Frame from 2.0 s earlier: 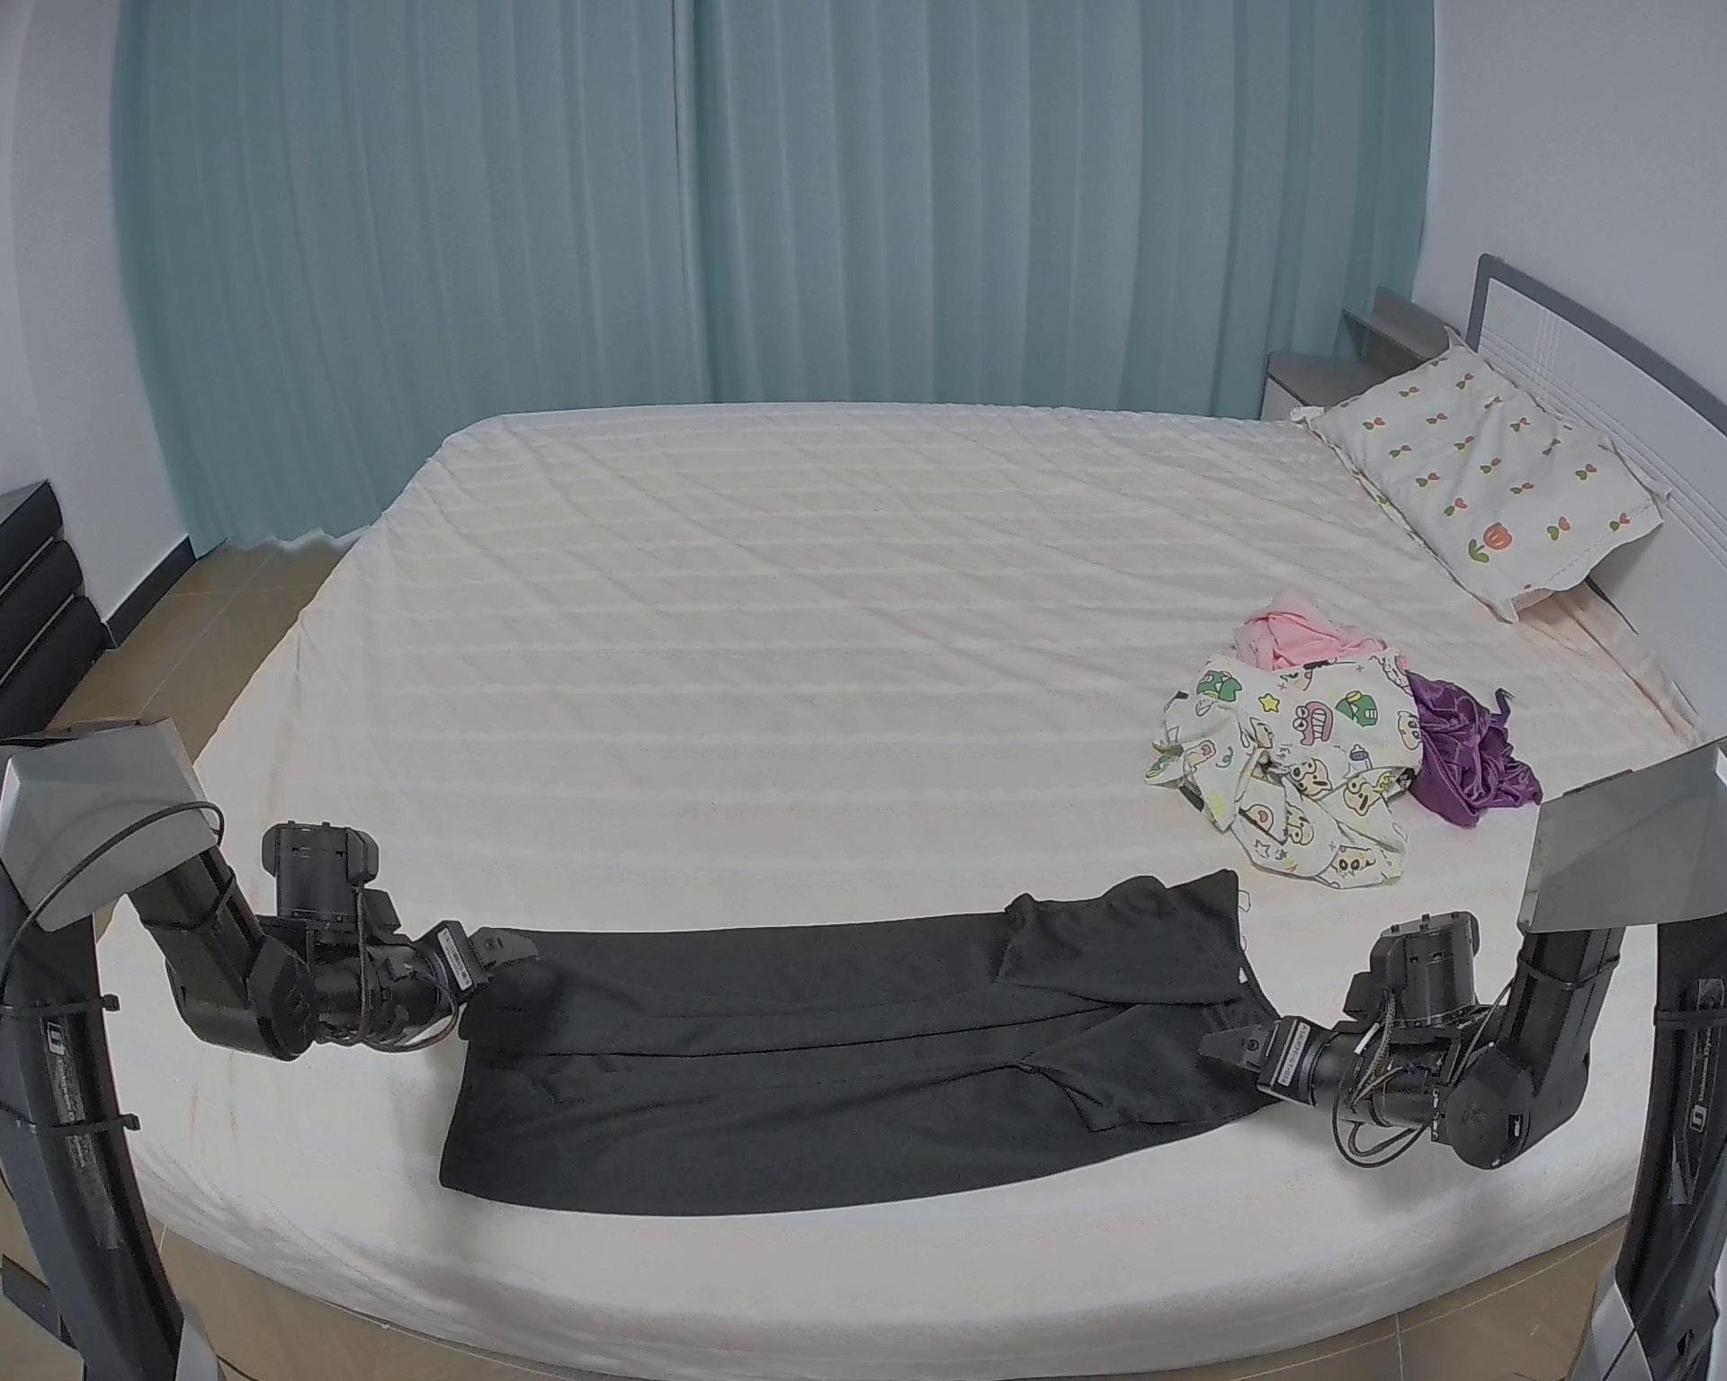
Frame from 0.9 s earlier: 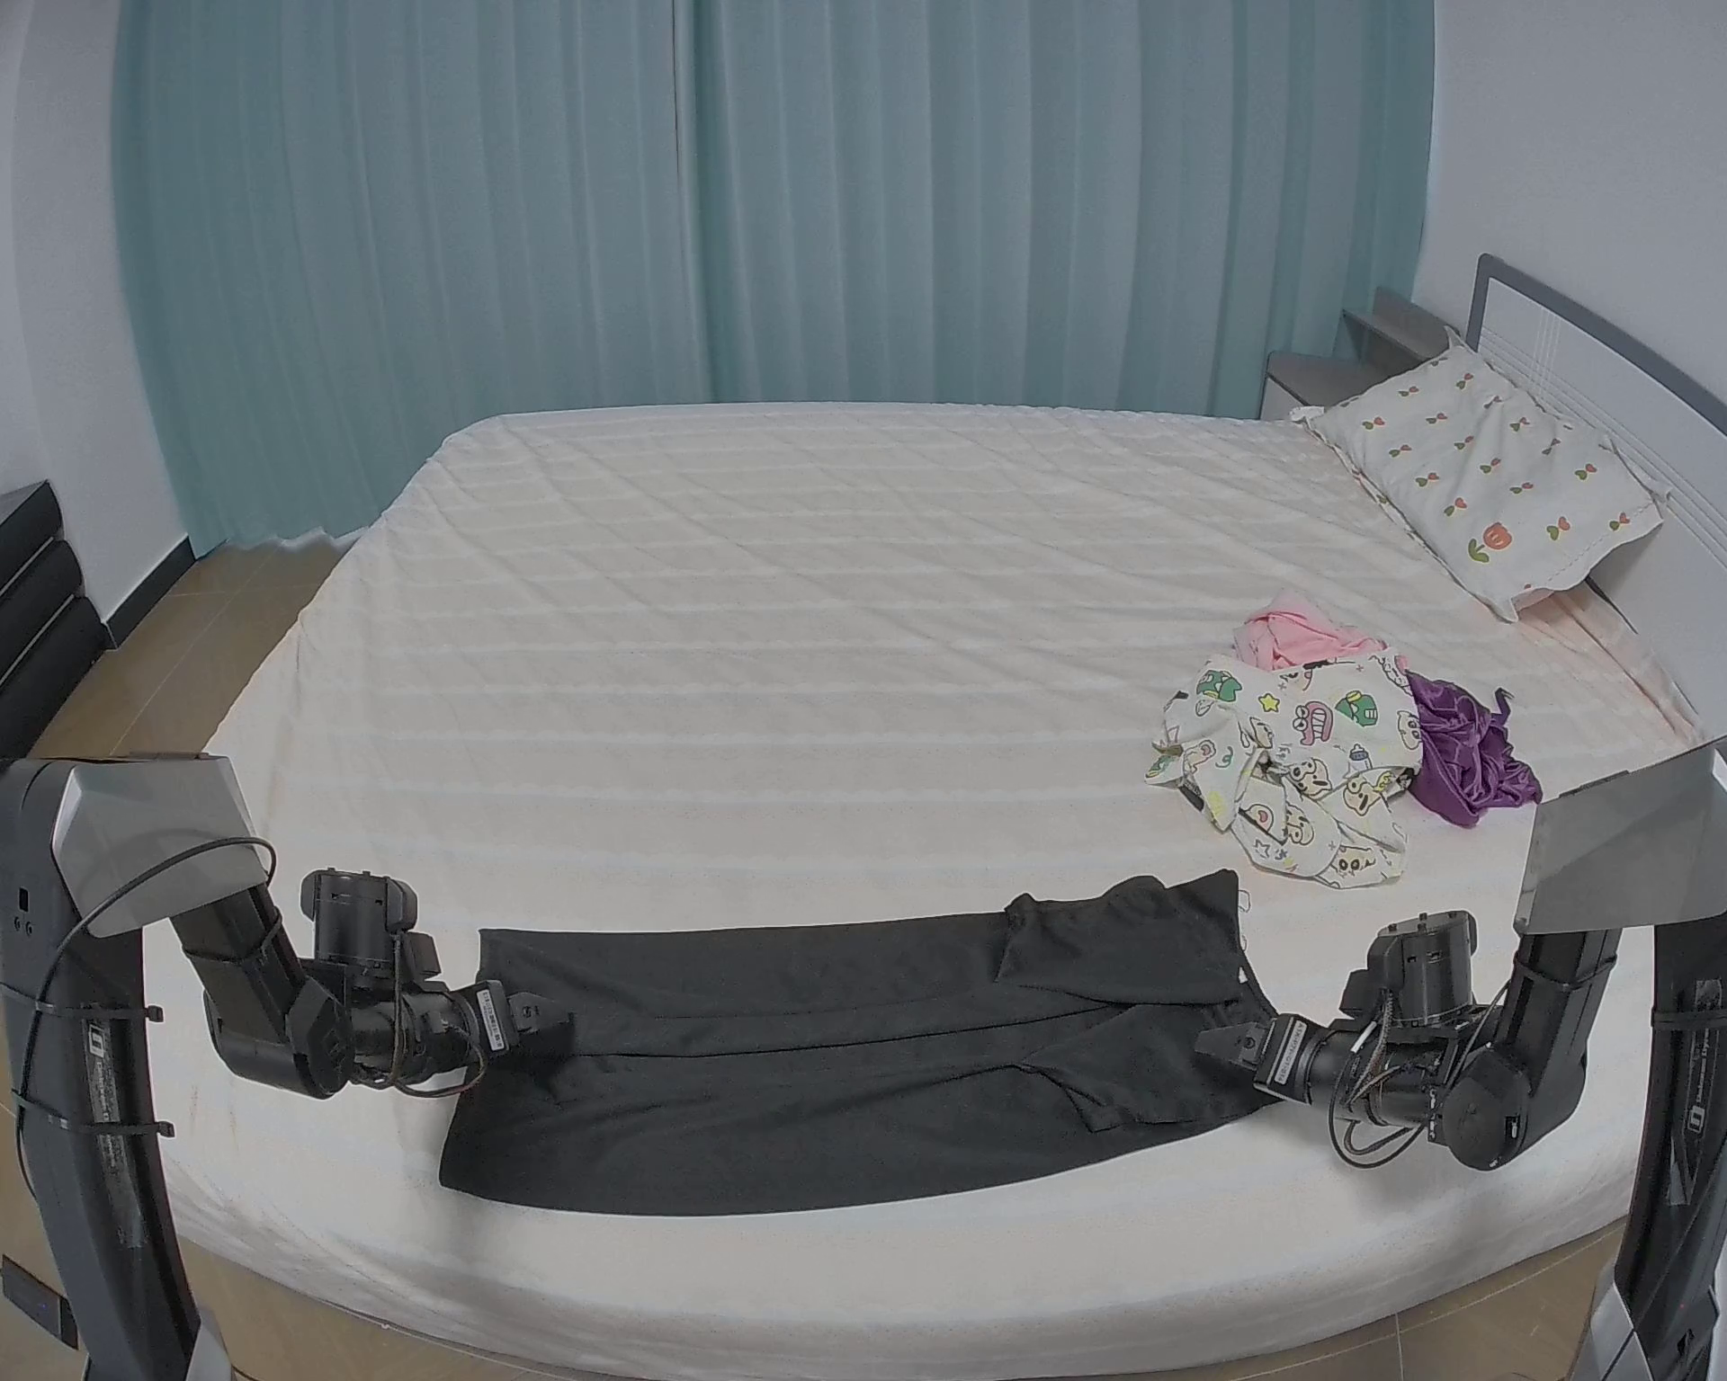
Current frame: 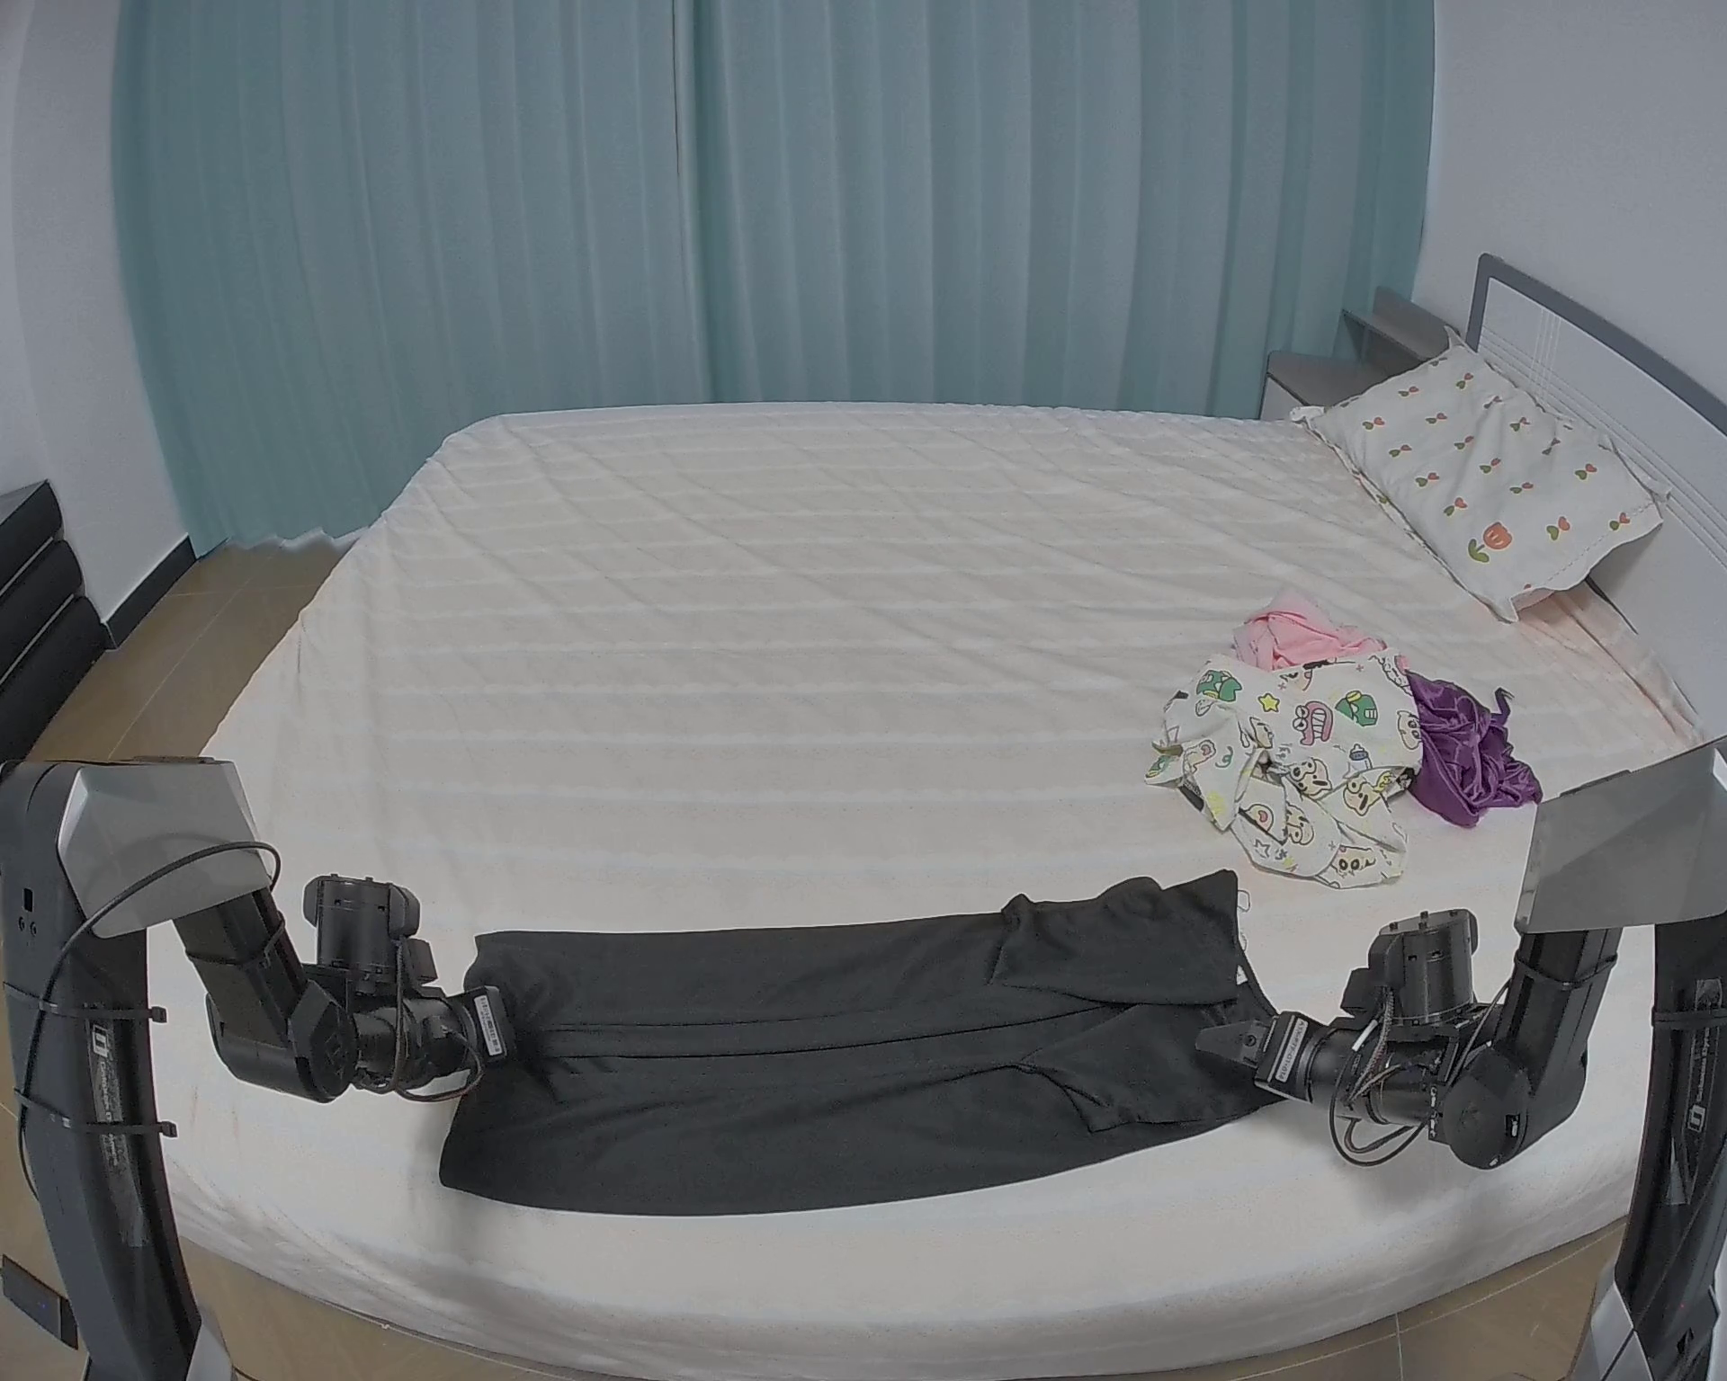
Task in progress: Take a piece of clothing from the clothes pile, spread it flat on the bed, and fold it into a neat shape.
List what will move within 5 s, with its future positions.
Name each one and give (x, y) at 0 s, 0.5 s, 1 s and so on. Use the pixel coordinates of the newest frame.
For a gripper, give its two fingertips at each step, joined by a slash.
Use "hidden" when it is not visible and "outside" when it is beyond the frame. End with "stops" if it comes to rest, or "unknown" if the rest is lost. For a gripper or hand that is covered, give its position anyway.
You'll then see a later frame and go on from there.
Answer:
black garment: (853, 1052) (832, 1050) (807, 1053) (798, 1054) (795, 1051) (757, 1048) (691, 1047) (605, 1047) (553, 1051) (555, 1049) (560, 1022)
robot's left gripper: (500, 1034)/(507, 1032) (450, 1008)/(457, 1006) (390, 991)/(396, 987) (408, 982)/(415, 977) (488, 990)/(496, 985) (576, 969)/(585, 964) (668, 968)/(678, 964) (700, 961)/(710, 956) (666, 989)/(729, 954) (590, 1019)/(699, 948) (523, 1039)/(610, 946)
robot's right gripper: (1204, 1036)/(1287, 1073) (1215, 1024)/(1296, 1063) (1240, 994)/(1315, 1039) (1255, 976)/(1325, 1026) (1252, 980)/(1321, 1030) (1249, 981)/(1319, 1031) (1246, 985)/(1316, 1034) (1244, 987)/(1315, 1036) (1242, 990)/(1312, 1039) stops

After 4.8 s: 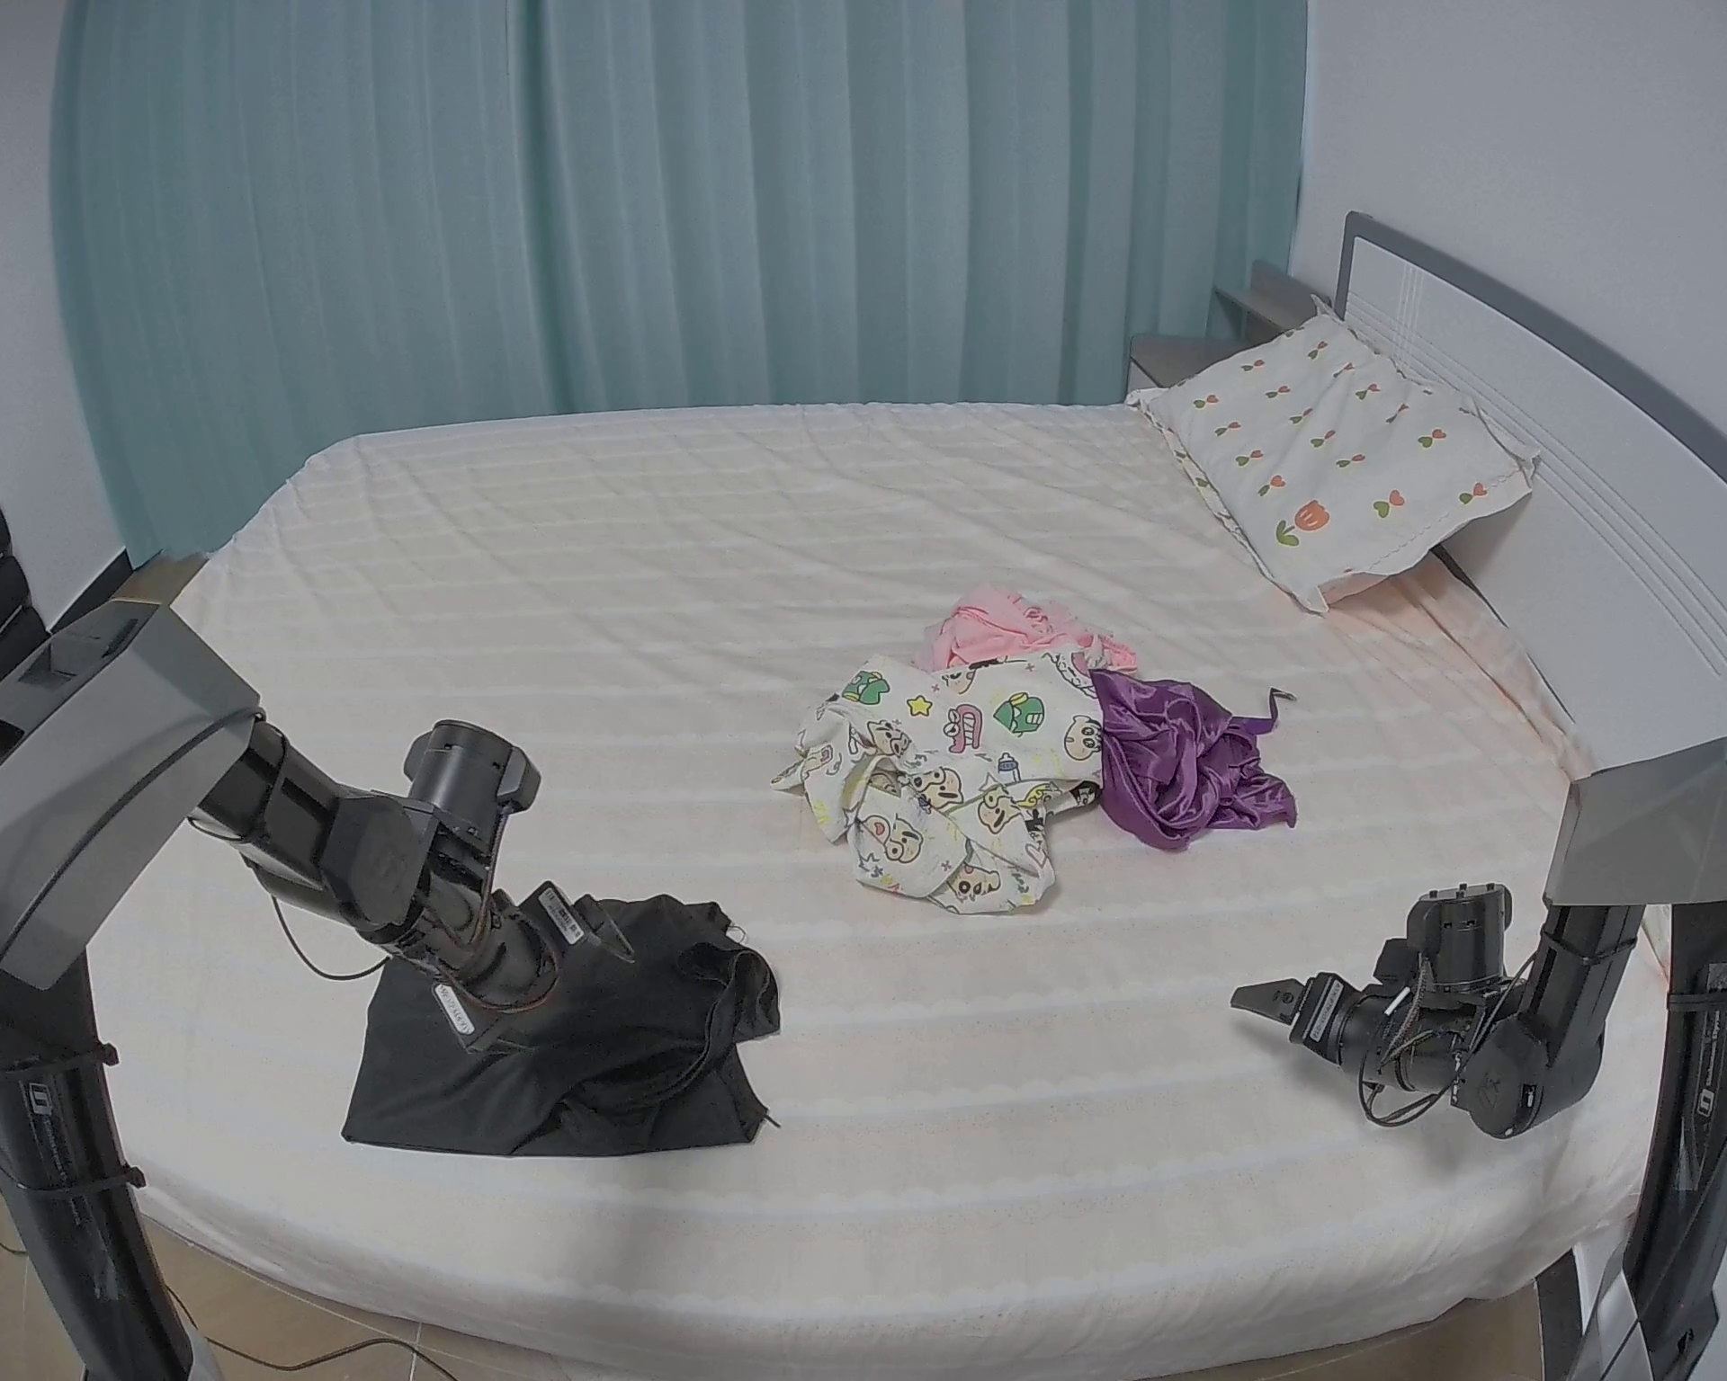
black garment: (559, 1036) (561, 1001) (626, 1006) (739, 1014) (822, 1026) (857, 1029) stops
robot's left gripper: (533, 1040)/(628, 956) (504, 1035)/(579, 933) (438, 1026)/(499, 919) (421, 1007)/(474, 898) (422, 1015)/(475, 908) stops
robot's right gripper: (1237, 994)/(1309, 1042) (1228, 997)/(1301, 1044) (1203, 984)/(1275, 1035) (1131, 952)/(1212, 997) (1005, 919)/(1105, 933) (992, 907)/(1043, 908) (1060, 883)/(1066, 885) (1040, 861)/(1129, 898) (983, 1037)/(1087, 1023) (943, 1081)/(1051, 1045) (996, 1064)/(1002, 1063)

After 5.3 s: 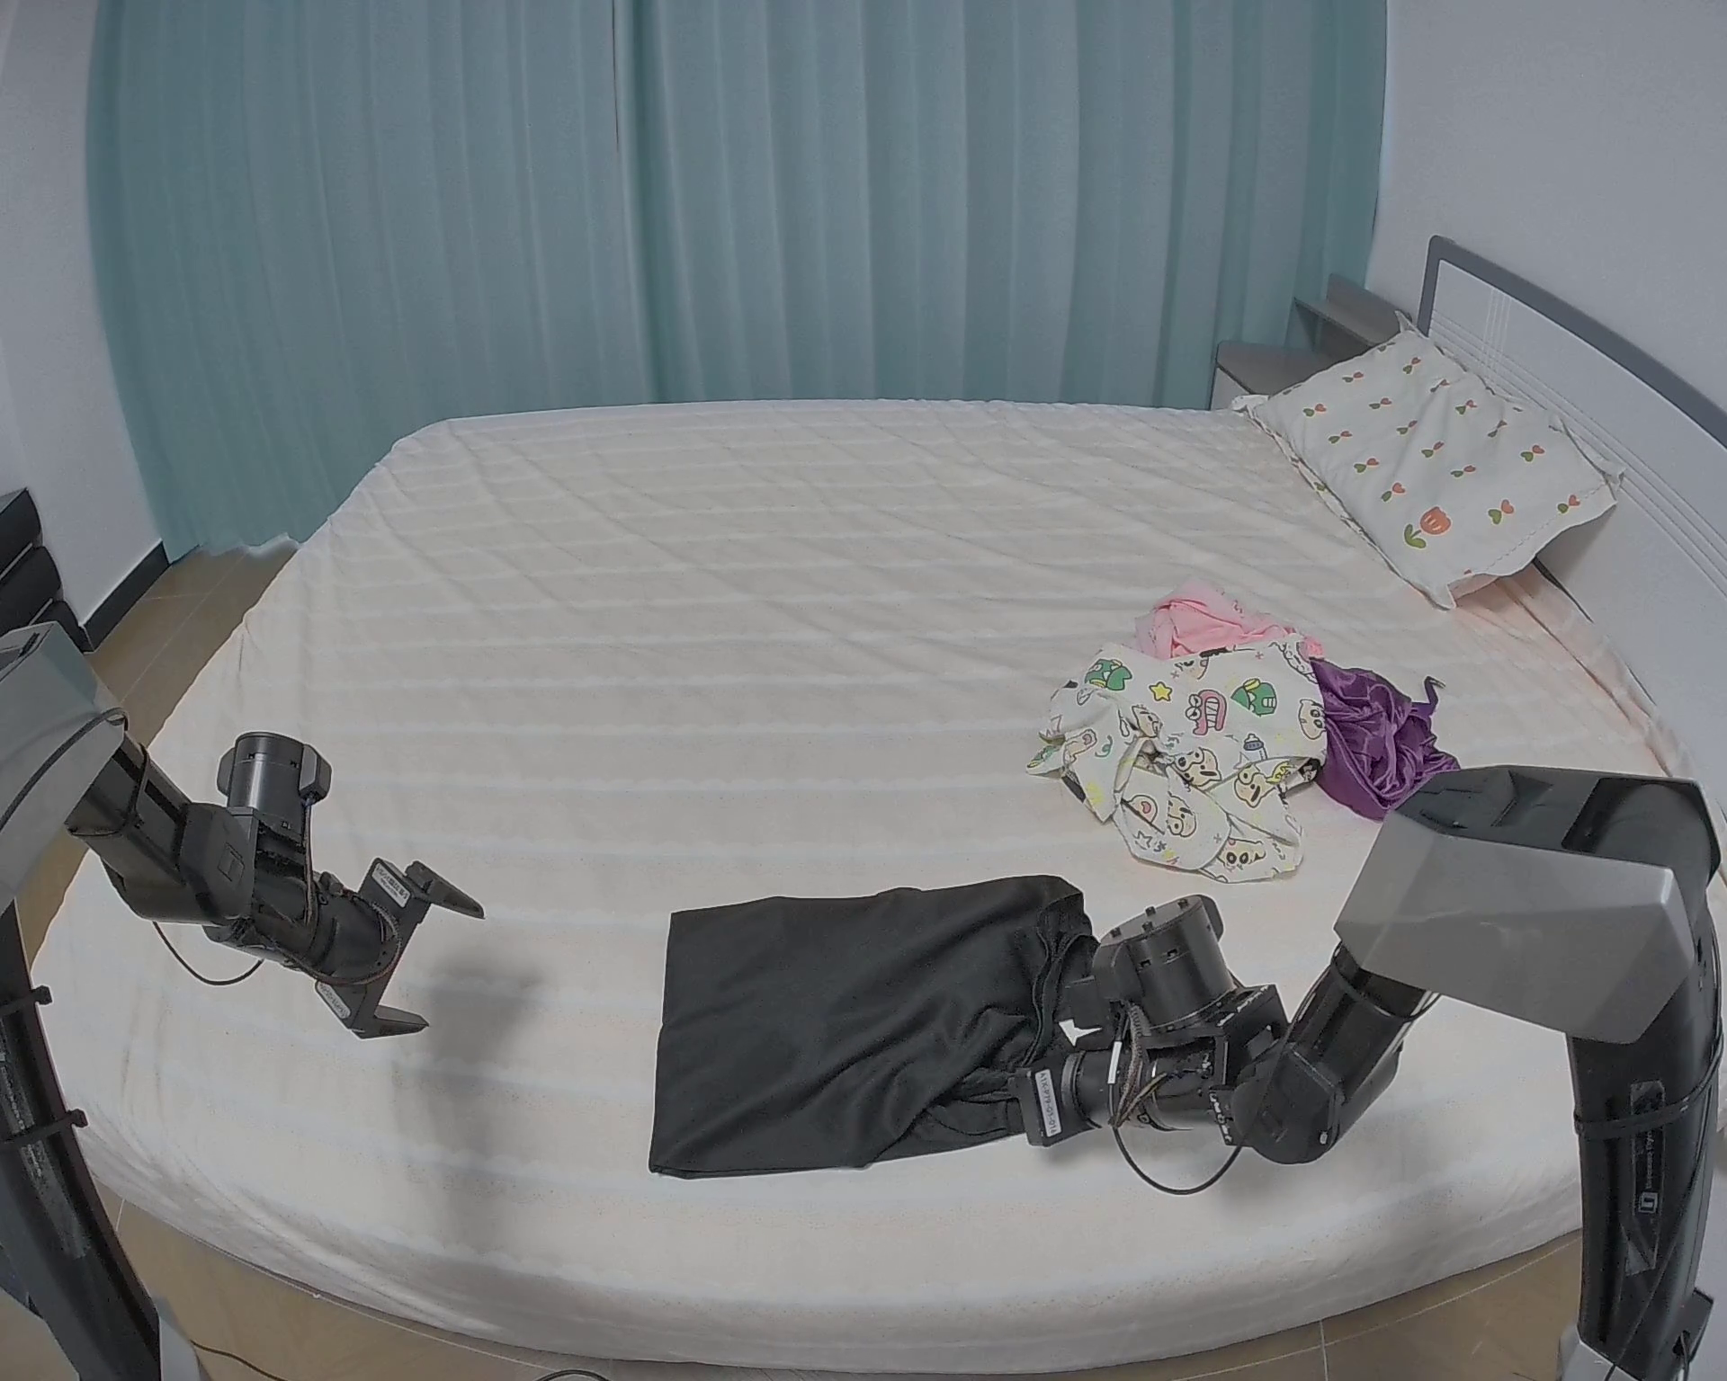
robot's right gripper: (1016, 1076)/(1022, 1074) (1087, 1066)/(1093, 1064) (1128, 1091)/(1133, 1088) (1113, 1115)/(1172, 1079) (1034, 1003)/(1138, 1009) (1010, 896)/(1087, 922) (1074, 862)/(1079, 865) (1056, 856)/(1135, 901) (1069, 1032)/(1162, 1042) (1094, 1088)/(1105, 1087) (1127, 1103)/(1133, 1103)

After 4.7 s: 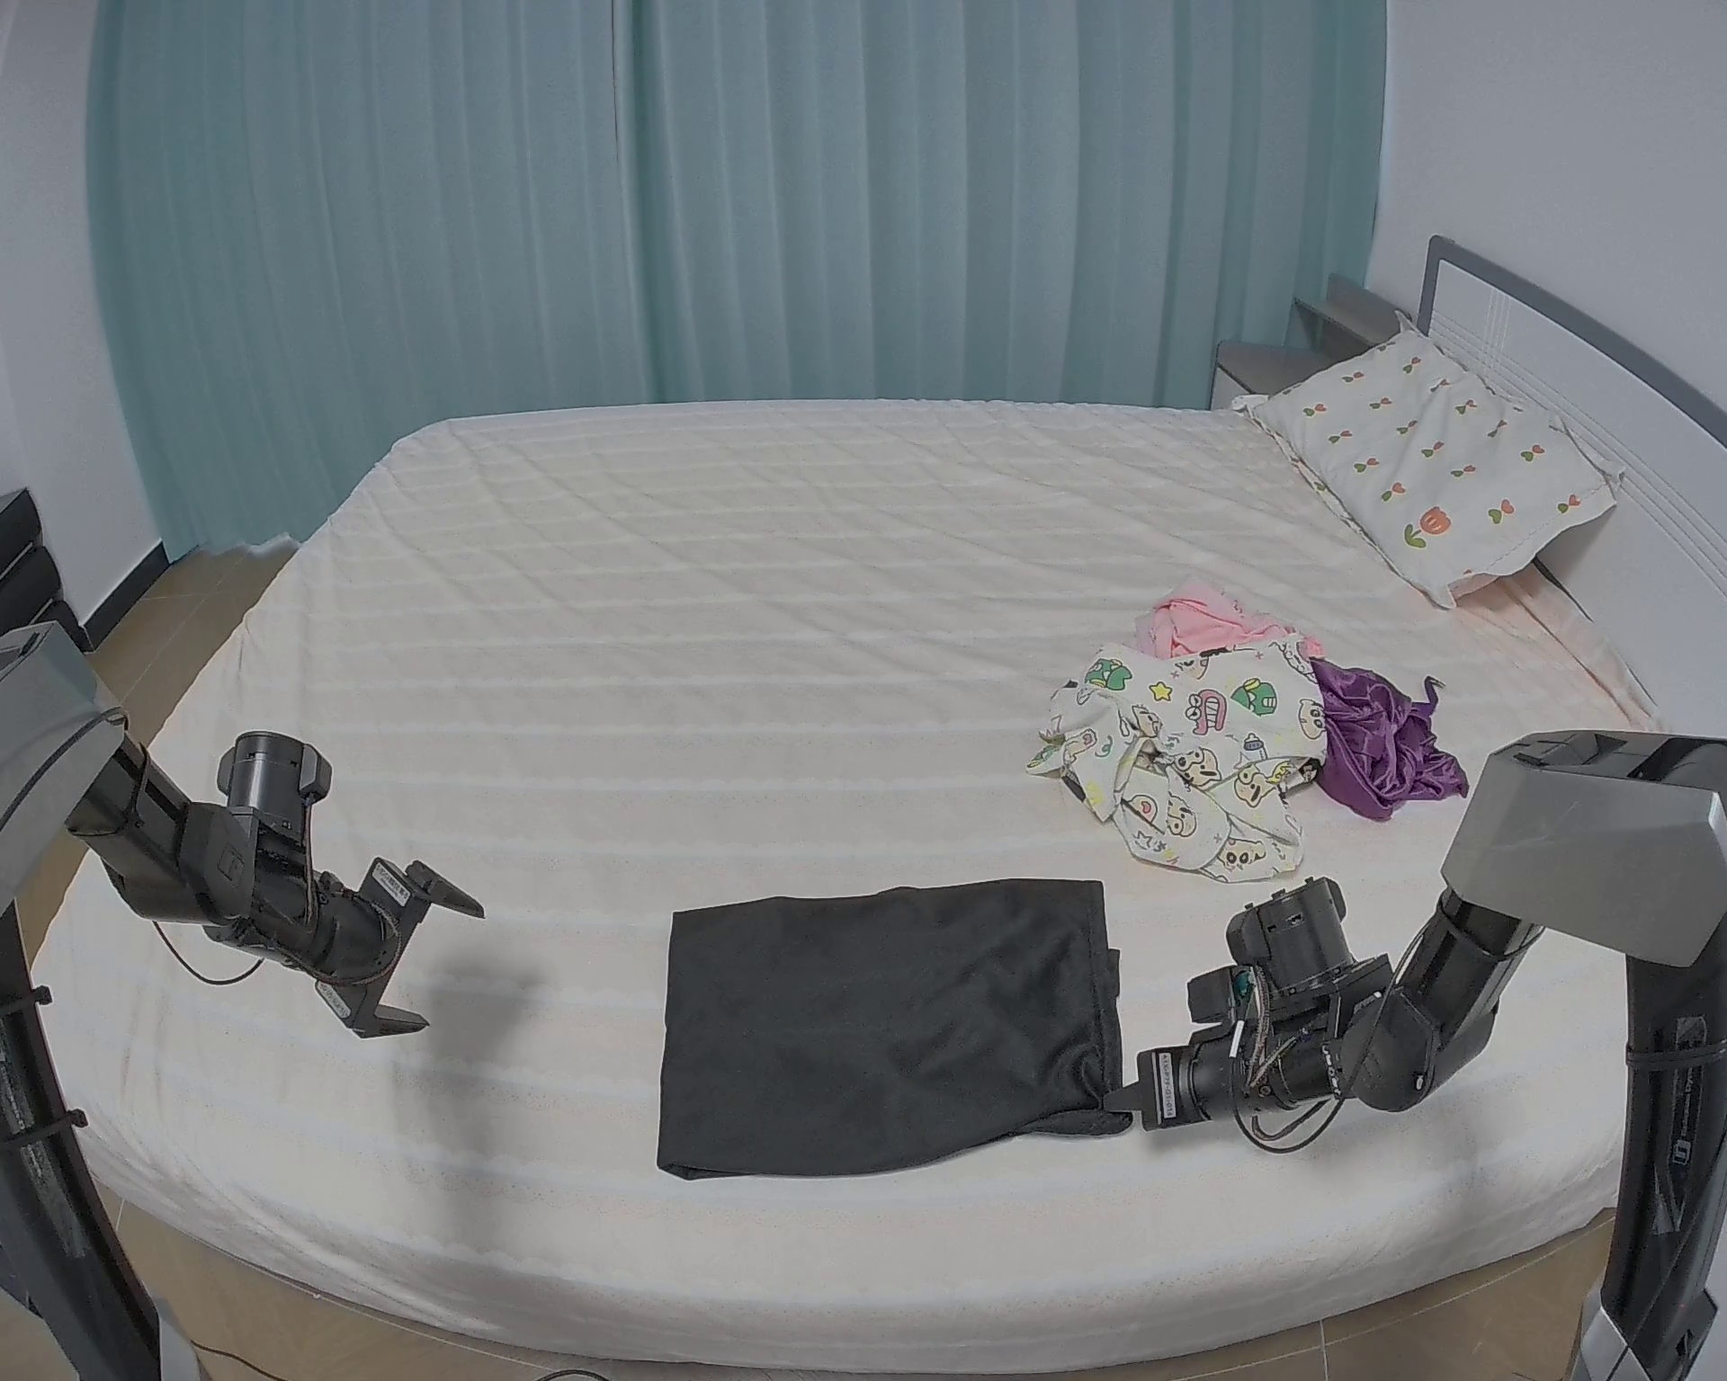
black garment: (888, 1025) (894, 1031) (896, 1036) (898, 1067) (896, 1111) (854, 1117) (805, 1125) stops
robot's left gripper: (423, 1019)/(477, 914) (423, 1018)/(478, 914) (420, 1019)/(475, 914) (426, 1021)/(480, 914) (448, 1033)/(507, 927) (482, 1051)/(550, 949) (520, 1039)/(613, 981) (546, 1117)/(657, 1100) (585, 1120)/(695, 1105) (611, 1114)/(712, 1102) (655, 1116)/(663, 1114)
robot's right gripper: (1109, 1097)/(1114, 1097) (1138, 1110)/(1145, 1109) (1103, 1078)/(1197, 1078) (1114, 1031)/(1199, 1066) (1106, 1068)/(1191, 1105) stops

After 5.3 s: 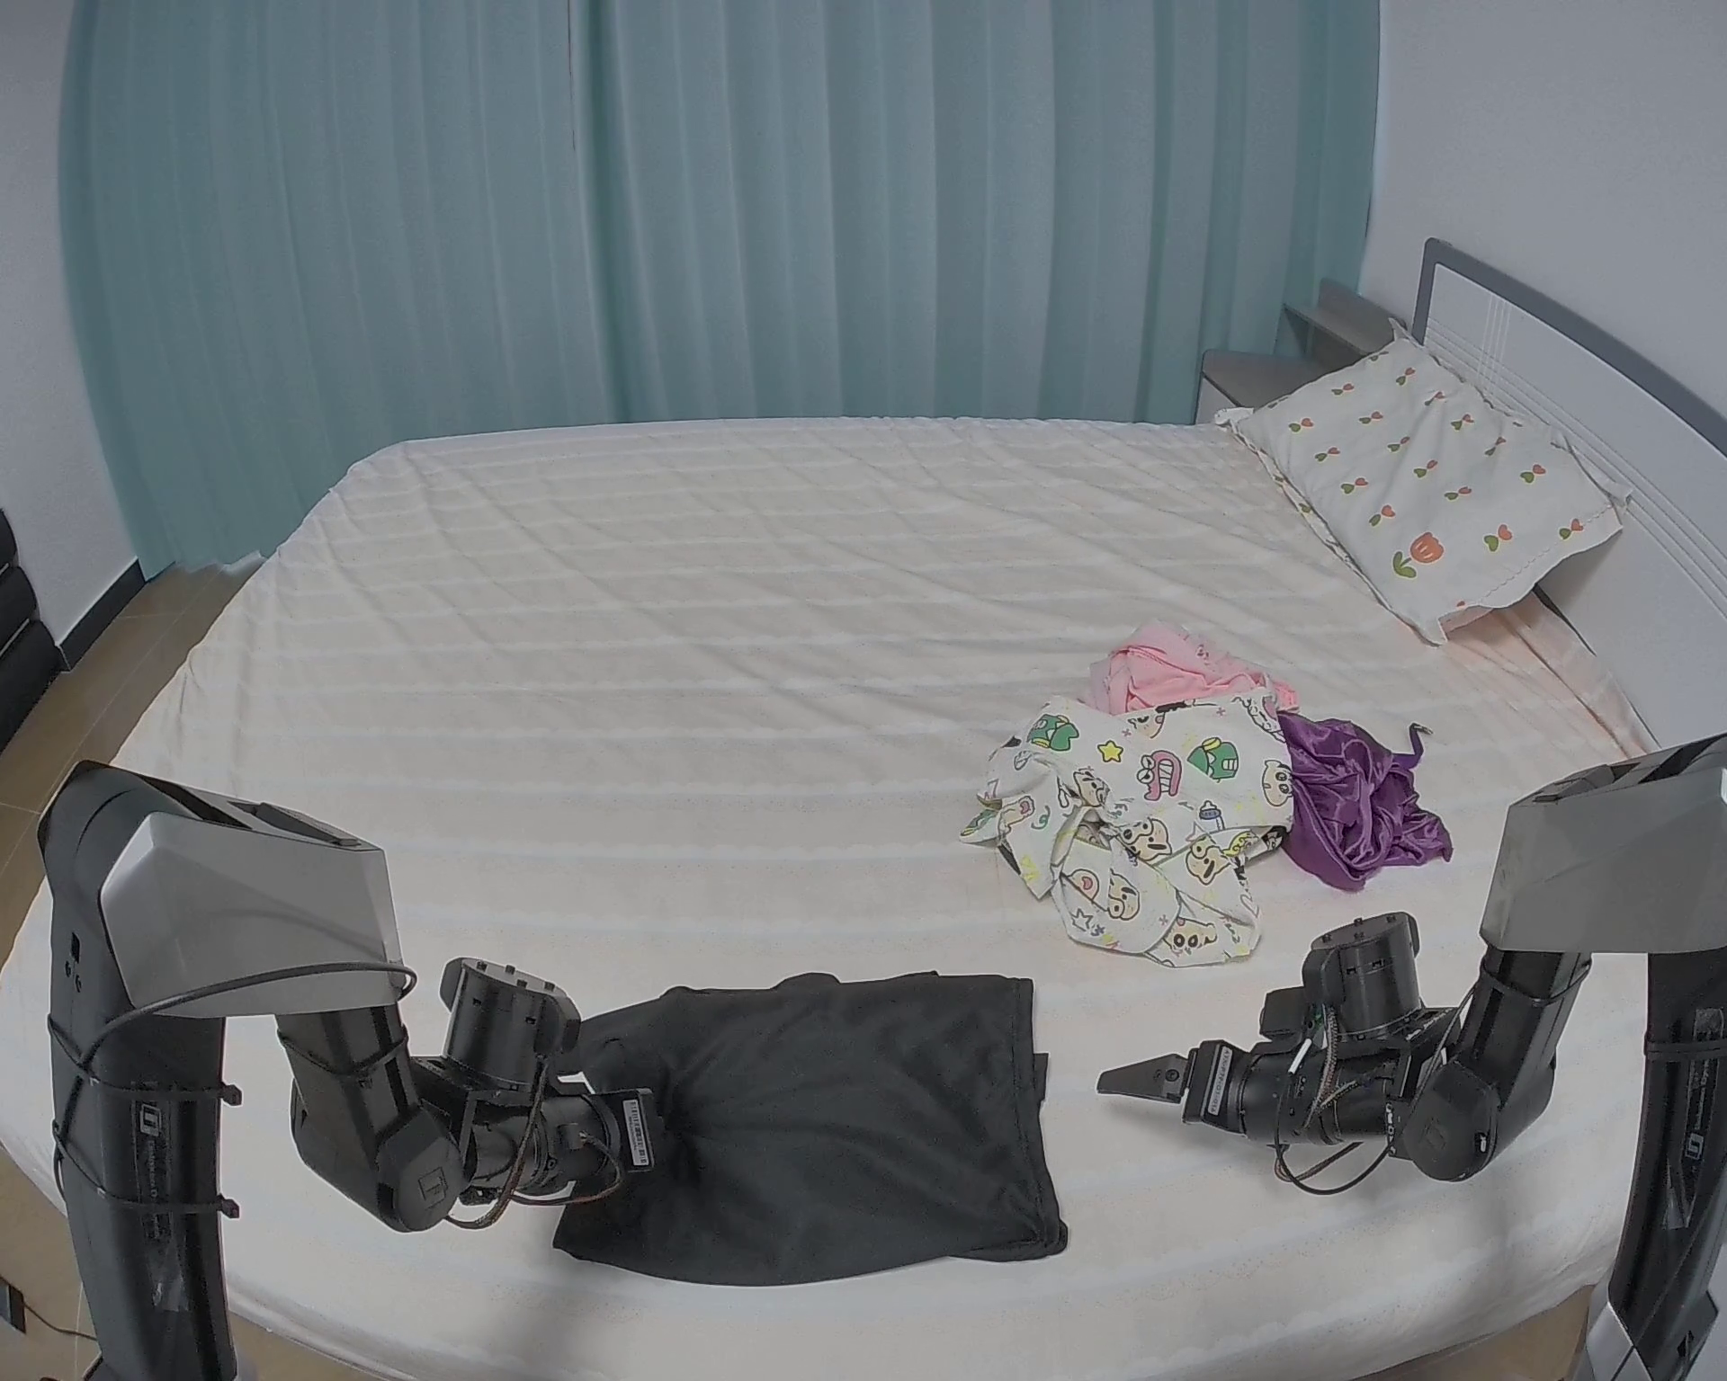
black garment: (812, 1130) (819, 1137) (807, 1147) (802, 1156) (808, 1165) (816, 1174) (818, 1176) (818, 1176) (824, 1176) (826, 1176) (815, 1163)
robot's left gripper: (650, 1124)/(658, 1124) (638, 1126)/(646, 1126) (623, 1122)/(631, 1121) (618, 1127)/(625, 1126) (579, 1136)/(667, 1126) (510, 1066)/(608, 1030) (523, 1055)/(615, 1008) (535, 1061)/(627, 1014) (565, 1064)/(659, 1018) (605, 1078)/(688, 1047) (612, 1021)/(618, 1017)
robot's right gripper: (1104, 1078)/(1186, 1111) (1104, 1078)/(1186, 1111) (1104, 1078)/(1186, 1111) (1104, 1078)/(1187, 1111) (1102, 1074)/(1184, 1107) (1033, 1033)/(1126, 1064) (986, 1044)/(1063, 1066) (1038, 1046)/(1044, 1047) (1082, 1038)/(1087, 1040) stops

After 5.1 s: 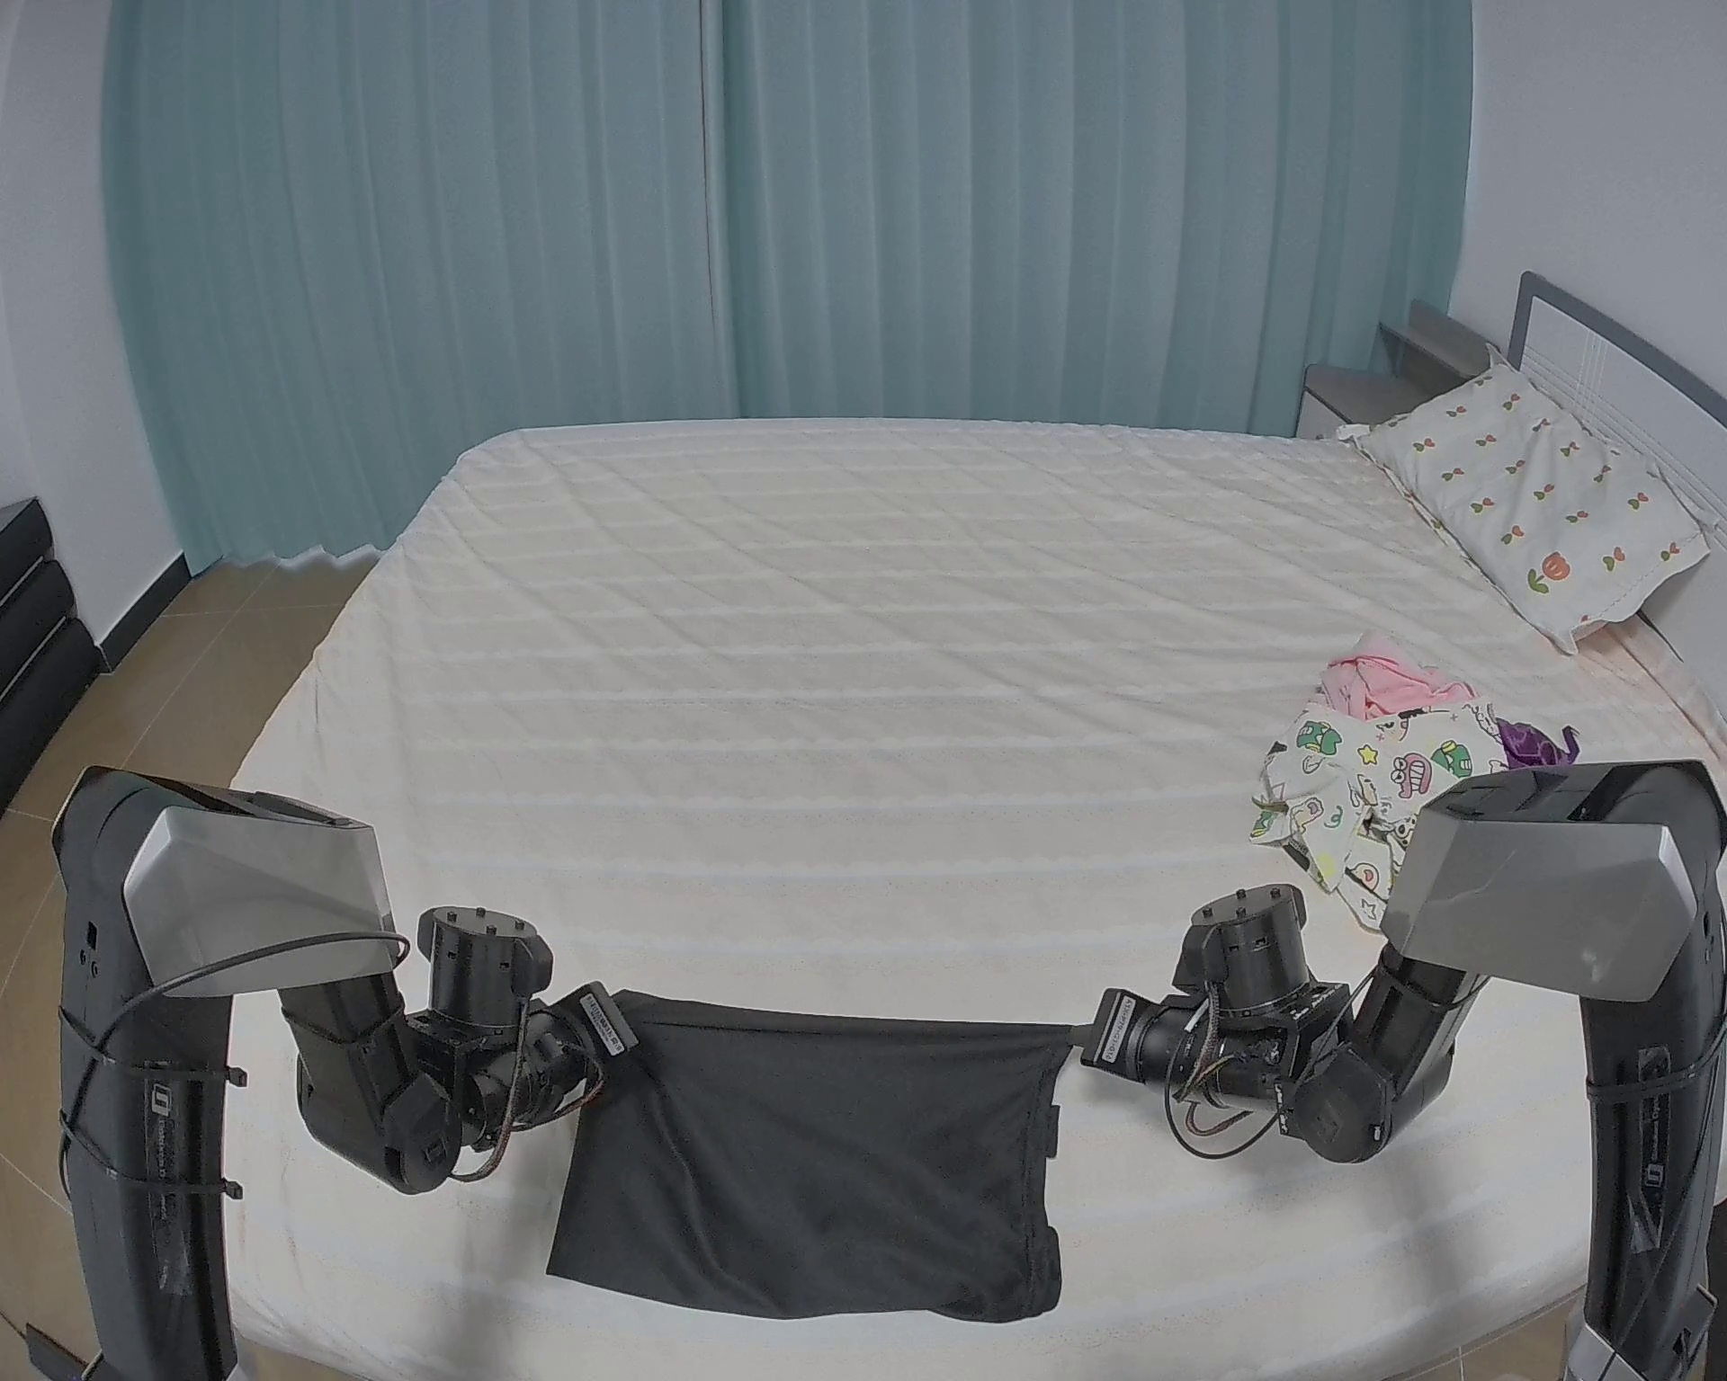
black garment: (812, 1160) (808, 1162) (807, 1147) (807, 1105) (808, 1097) (809, 1099) stops
robot's left gripper: (604, 1021)/(610, 1017) (556, 1054)/(638, 1006) (532, 1069)/(627, 1022) (533, 1084)/(624, 1039) (529, 1073)/(620, 1026) (525, 1074)/(615, 1027) (530, 1130)/(630, 1116) (548, 1162)/(657, 1163) (589, 1201)/(596, 1202) (578, 1214)/(585, 1215) (574, 1214)/(581, 1215)
robot's right gripper: (1077, 1031)/(1082, 1033) (1030, 1008)/(1112, 1042) (1027, 1051)/(1122, 1075) (985, 1157)/(1083, 1155) (957, 1201)/(1042, 1191) (1035, 1223)/(1041, 1222) (990, 1236)/(1093, 1213) (987, 1233)/(1090, 1211) (987, 1235)/(1090, 1212) (969, 1224)/(1072, 1205) (1036, 1221)/(1042, 1220)

